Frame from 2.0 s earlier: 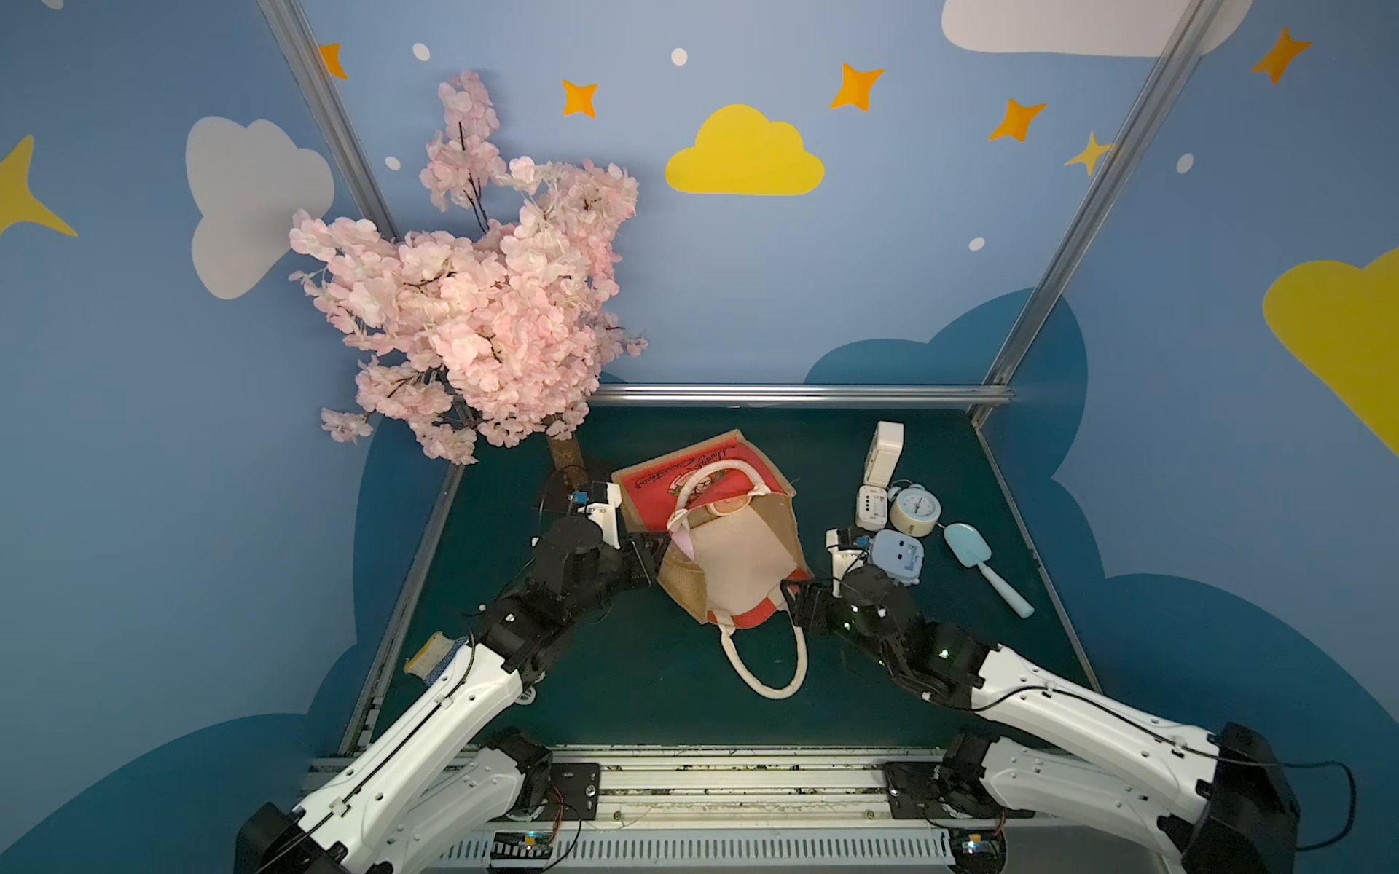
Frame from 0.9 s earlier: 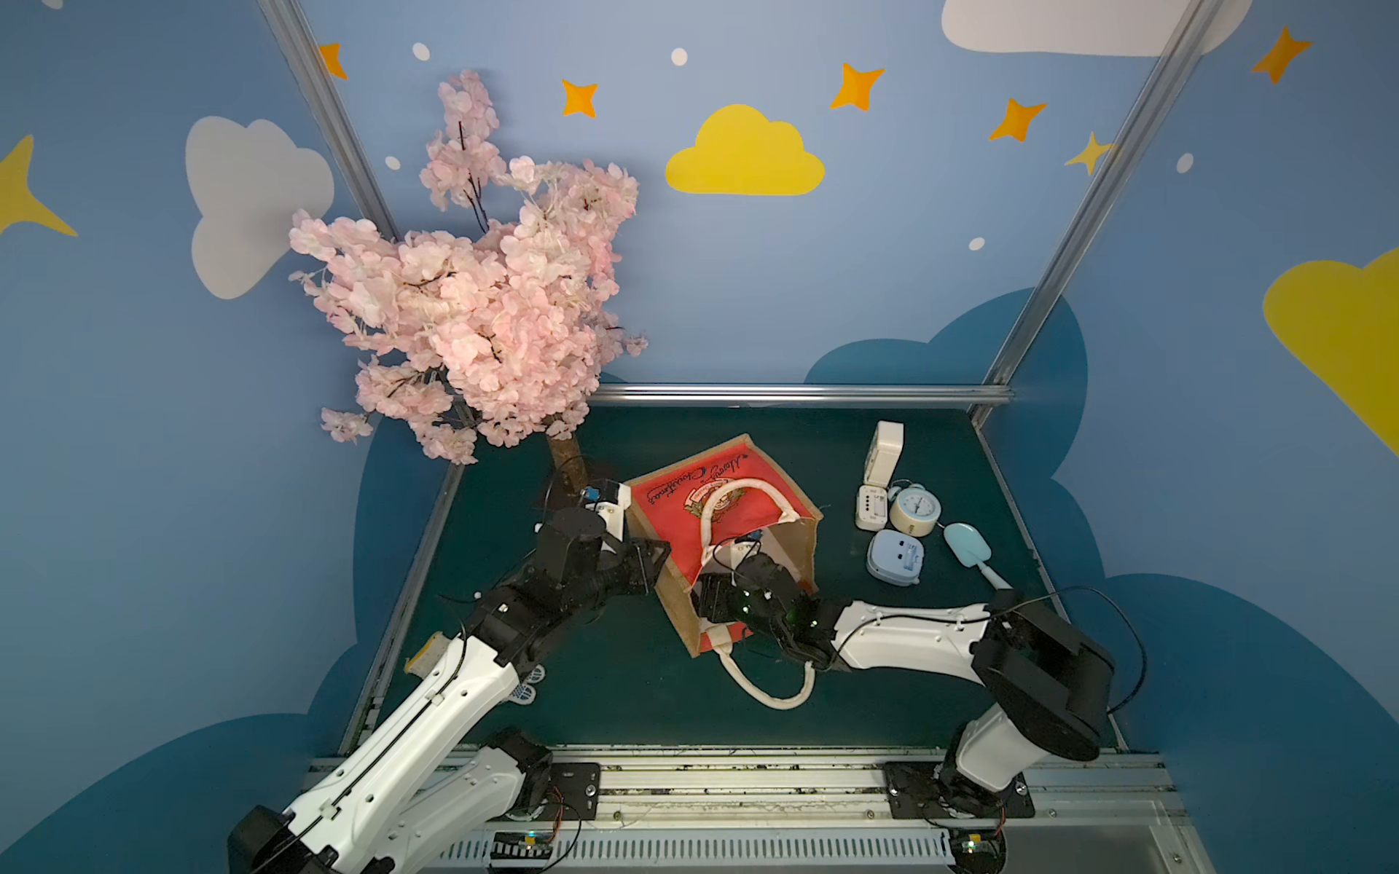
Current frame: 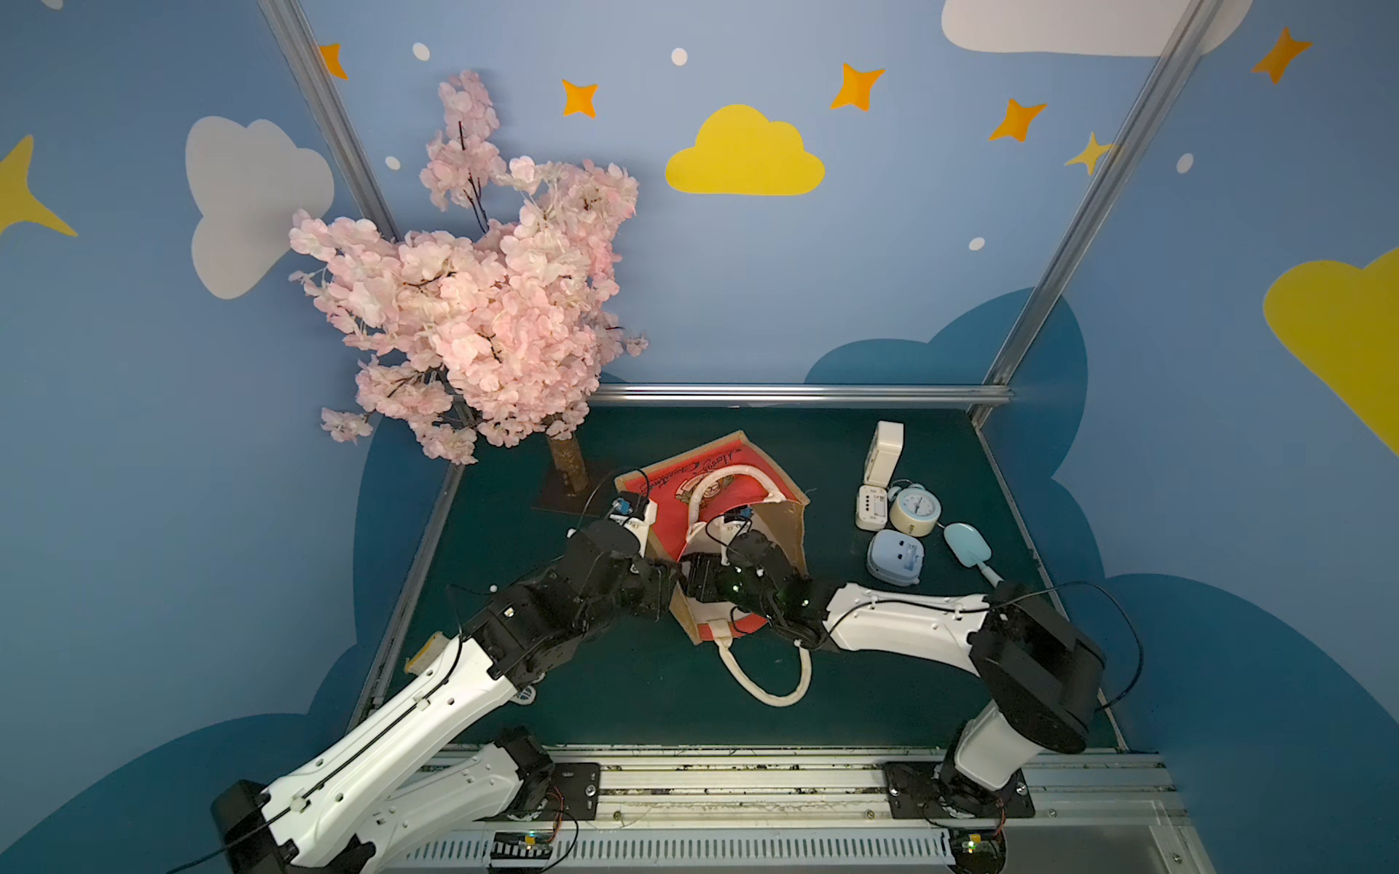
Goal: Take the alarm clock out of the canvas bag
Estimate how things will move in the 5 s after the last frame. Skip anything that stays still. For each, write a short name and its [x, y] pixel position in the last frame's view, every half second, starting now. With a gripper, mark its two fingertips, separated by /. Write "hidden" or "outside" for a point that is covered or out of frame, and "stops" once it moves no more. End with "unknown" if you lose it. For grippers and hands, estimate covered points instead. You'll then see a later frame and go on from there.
robot's left gripper: [653, 563]/[680, 569] [674, 550]/[694, 555] [682, 548]/[683, 548] [662, 563]/[662, 563] [664, 563]/[664, 563] [661, 558]/[661, 559] stops
robot's right gripper: [672, 563]/[699, 563] [673, 564]/[699, 563] [674, 566]/[701, 565] [692, 579]/[721, 579] [664, 570]/[692, 572] [657, 561]/[689, 565] [679, 573]/[702, 576] [692, 570]/[725, 574] [689, 567]/[717, 570] [693, 569]/[709, 570] [691, 568]/[705, 568]

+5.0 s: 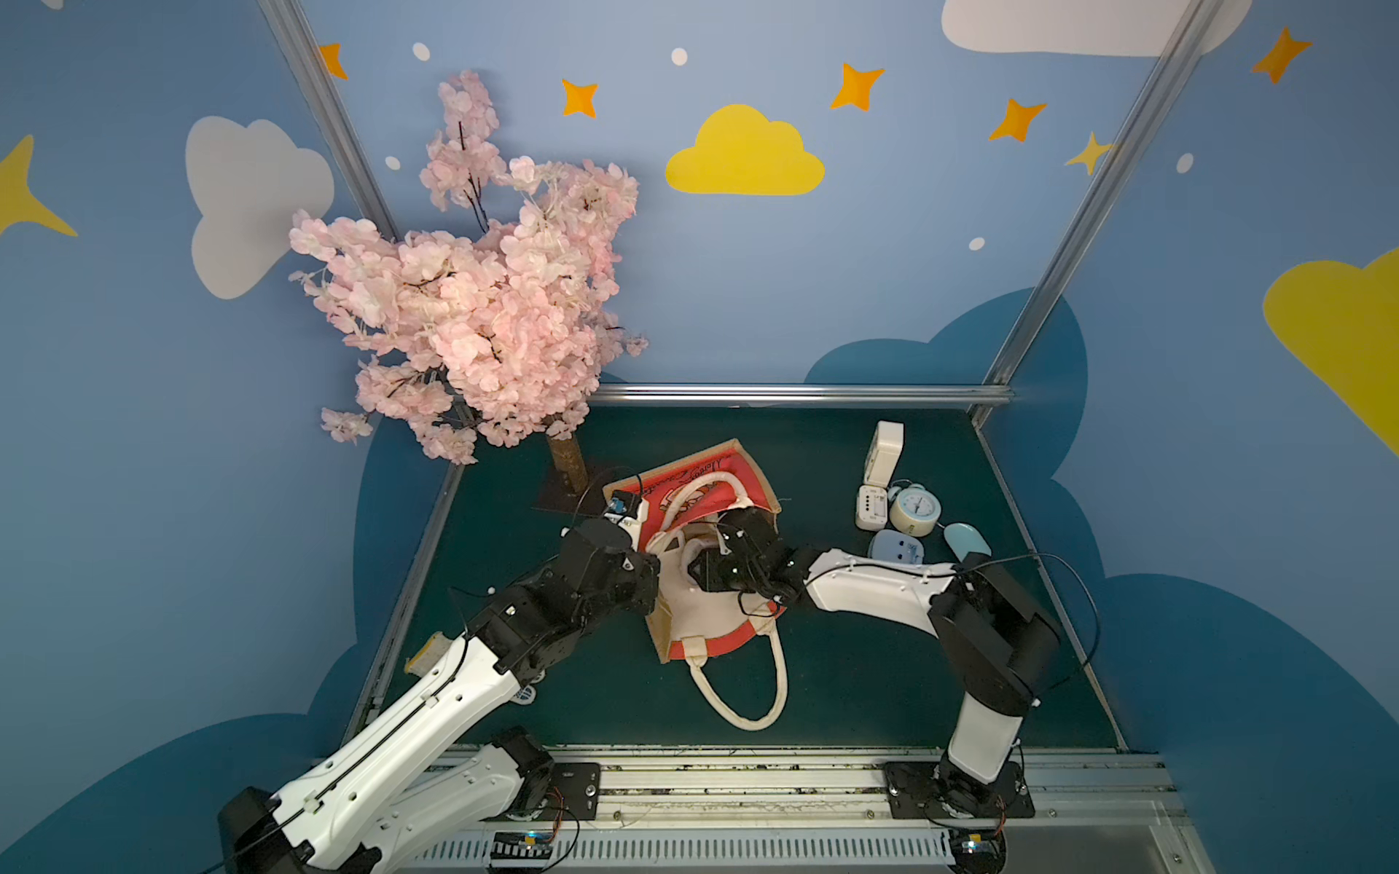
pink round alarm clock: [697, 557] [710, 577] [779, 566] [829, 552] [830, 527] [826, 510] stops
robot's right gripper: [691, 568]/[705, 568] [701, 588]/[715, 585] [757, 583]/[767, 579] [827, 553]/[837, 557] [826, 532]/[836, 540] [814, 509]/[823, 517] [811, 495]/[820, 504] [811, 494]/[826, 506] [818, 496]/[836, 511] stops

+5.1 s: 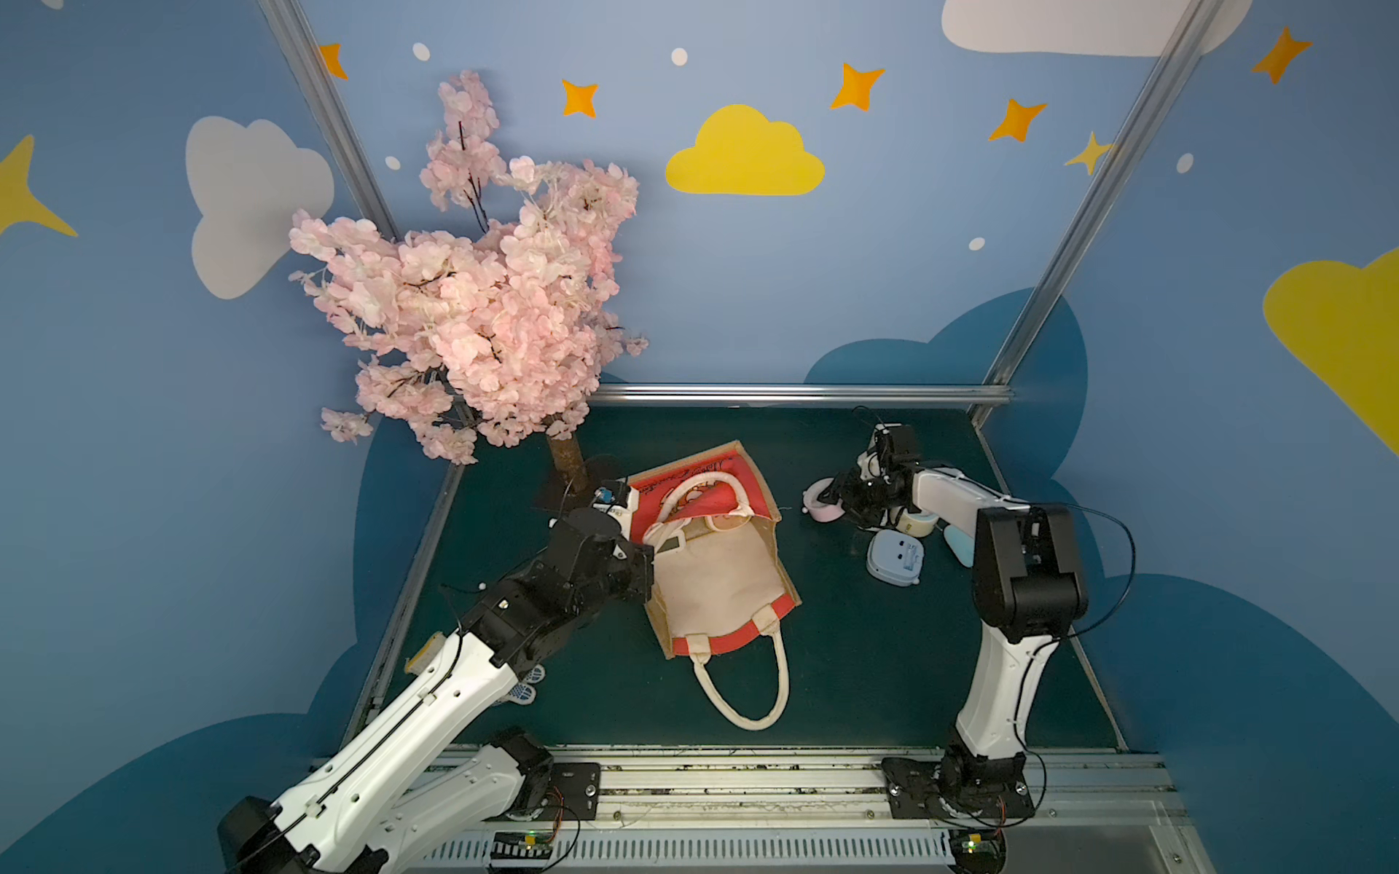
robot's right gripper: [818, 498]/[836, 513] [816, 507]/[841, 525] [822, 498]/[849, 517] [824, 507]/[853, 523] [819, 536]/[849, 542] [786, 574]/[813, 570] [743, 597]/[772, 586] [700, 582]/[735, 569] [675, 573]/[706, 561] [668, 548]/[697, 540] [650, 550]/[675, 541]

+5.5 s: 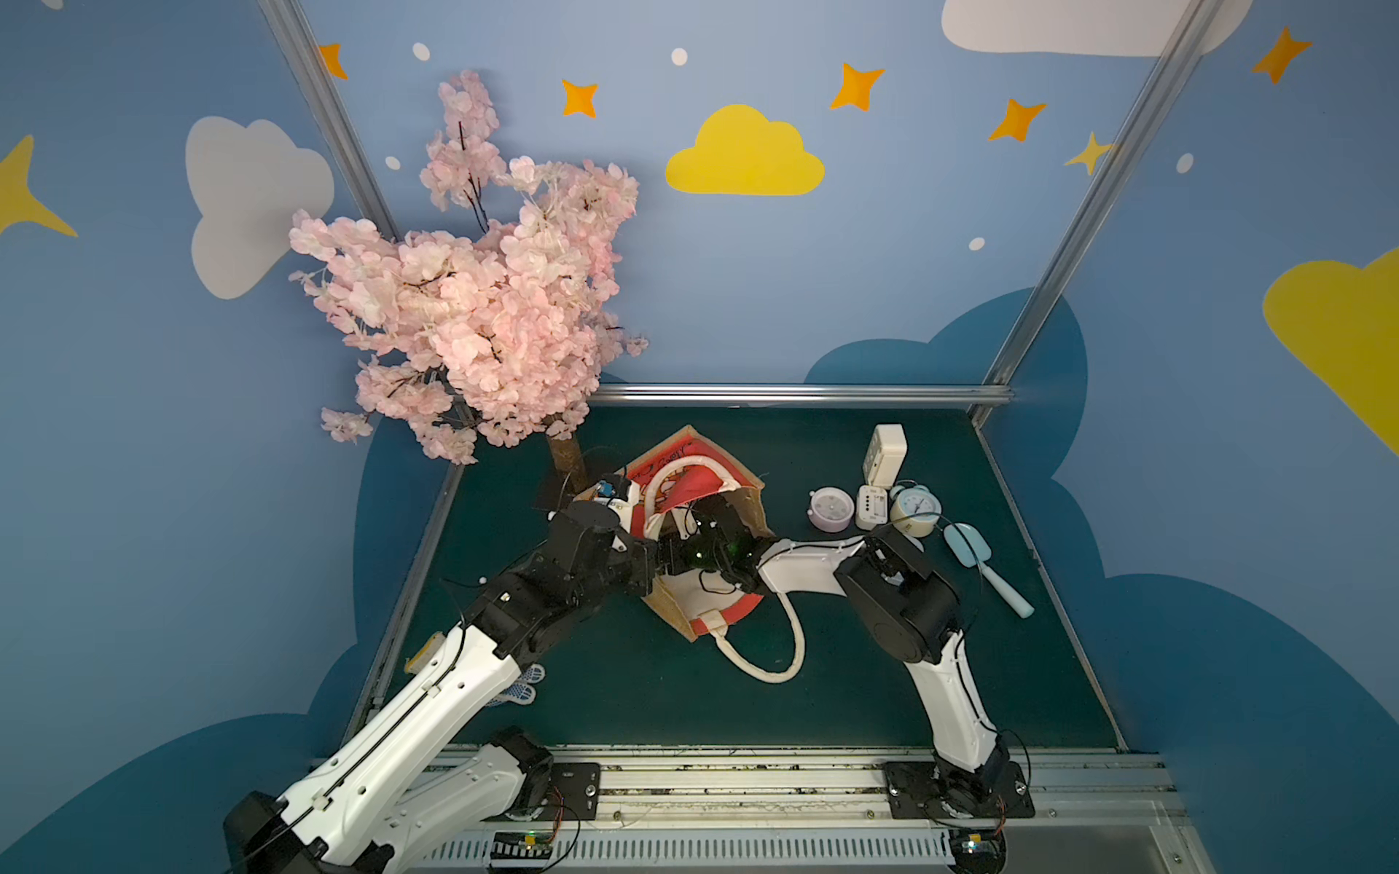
robot's right gripper: [635, 553]/[661, 545] [646, 549]/[672, 545] [655, 518]/[679, 520] [657, 508]/[674, 515] [669, 512]/[683, 521] [667, 512]/[682, 521] [657, 507]/[676, 516] [648, 494]/[665, 503] [639, 504]/[651, 510] [634, 519]/[647, 523] [654, 528]/[673, 530]

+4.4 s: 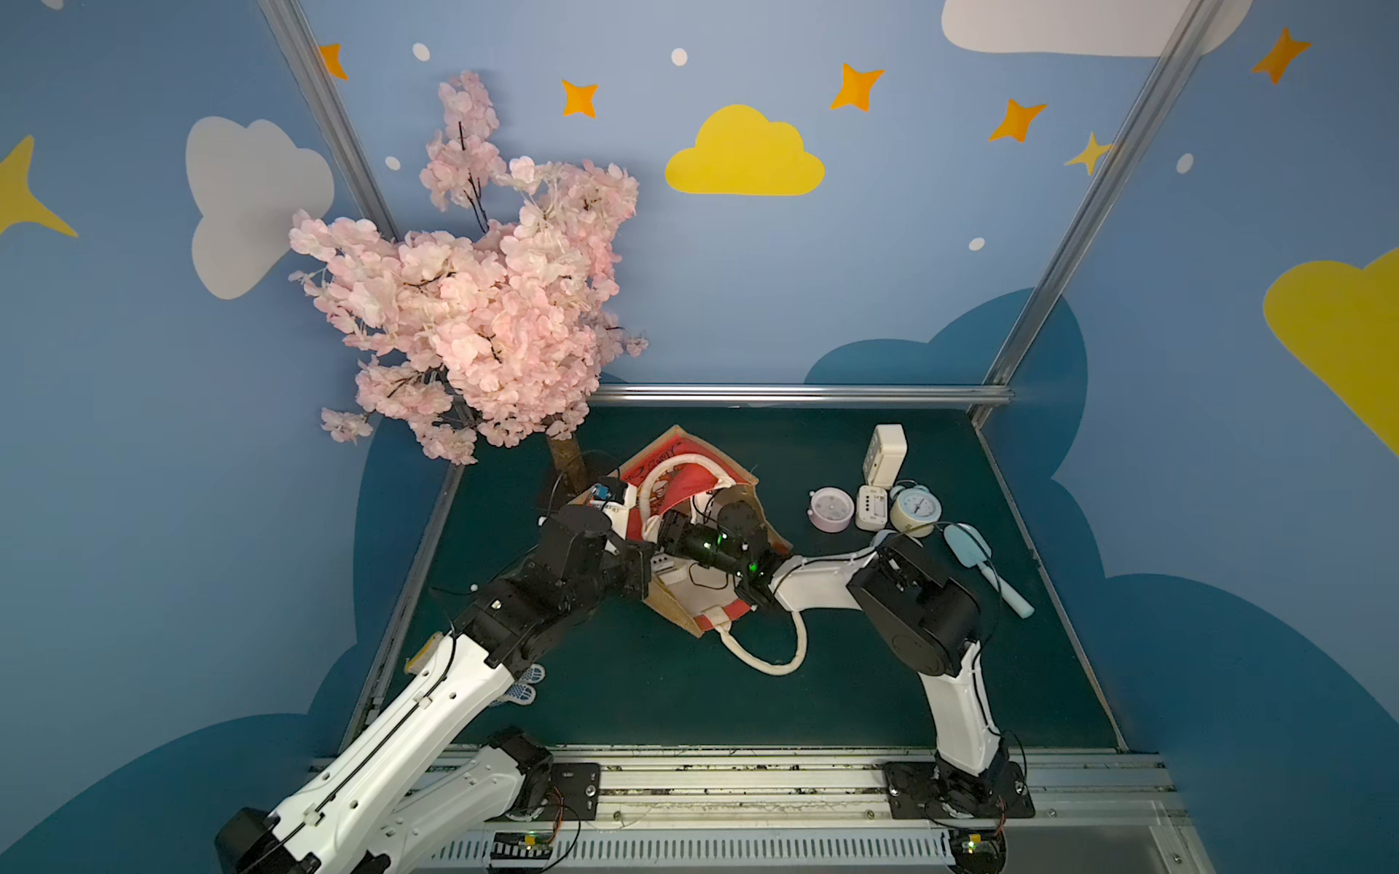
red and tan canvas bag: [684, 538] [682, 540] [672, 552] [665, 559] stops
white rectangular alarm clock: [667, 562] [665, 564] [652, 571] [644, 575] [644, 577] [643, 579] [644, 580] [654, 593] [667, 598] [664, 579] [662, 577]
robot's left gripper: [652, 548]/[653, 548] [648, 553]/[648, 553] [620, 572]/[621, 572] stops
robot's right gripper: [630, 516]/[642, 520] [657, 527]/[675, 530] [650, 551]/[676, 543] [650, 562]/[674, 555] [649, 588]/[676, 578] [649, 581]/[671, 578] [649, 582]/[663, 580] [667, 594]/[675, 592] [680, 600]/[696, 597] [671, 601]/[702, 591] [663, 596]/[698, 576]

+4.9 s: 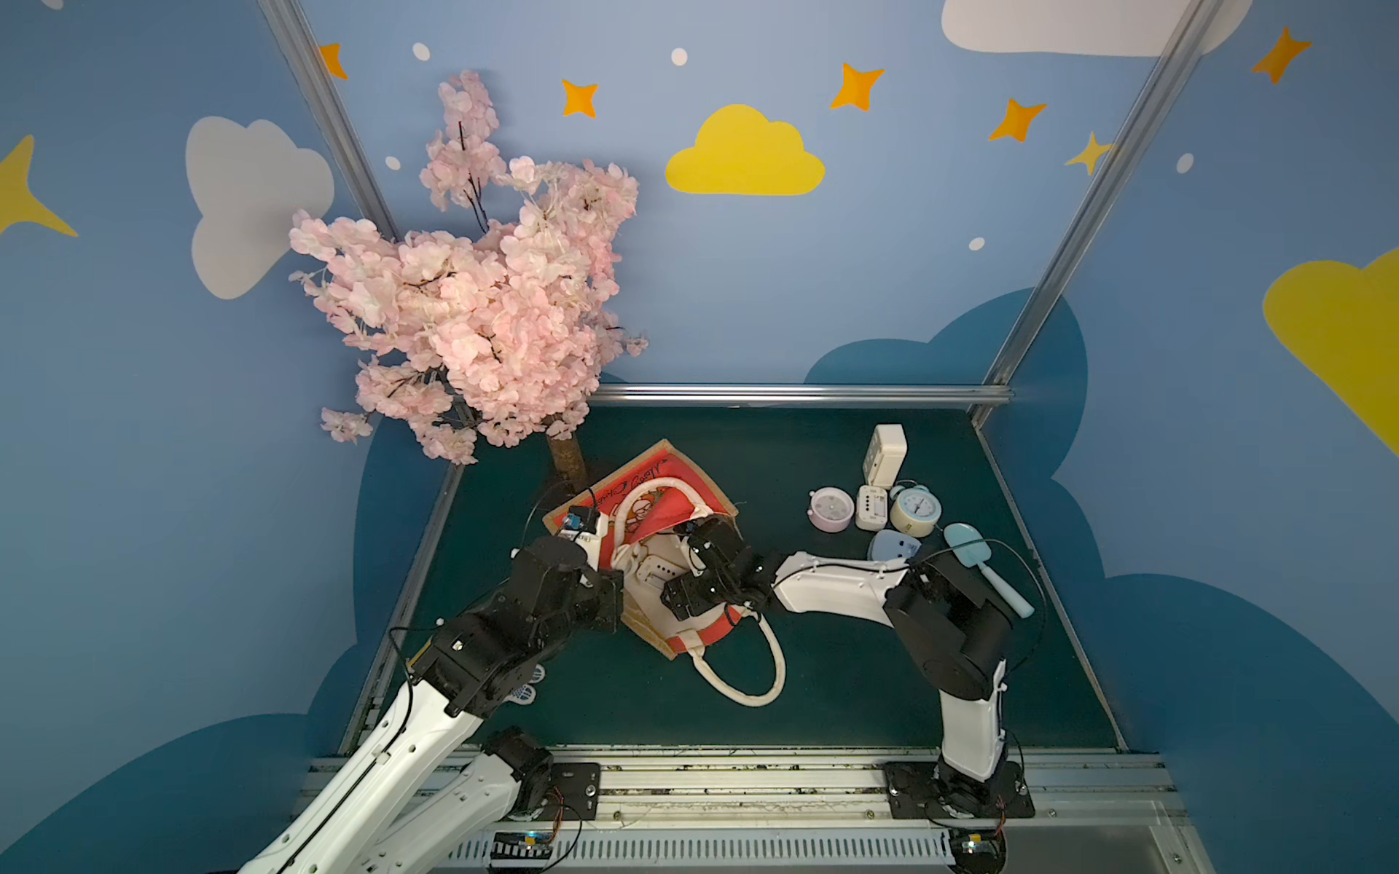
white rectangular alarm clock: [662, 577] [660, 575] [658, 572] [660, 571] [676, 572] [711, 561] [766, 537] [832, 519] [842, 540] [846, 551] [846, 551]
robot's right gripper: [664, 598]/[699, 579] [654, 591]/[684, 563] [661, 600]/[682, 571] [664, 597]/[680, 575] [677, 599]/[694, 580] [696, 598]/[714, 579] [752, 562]/[772, 548] [823, 545]/[849, 545] [831, 557]/[857, 558] stops

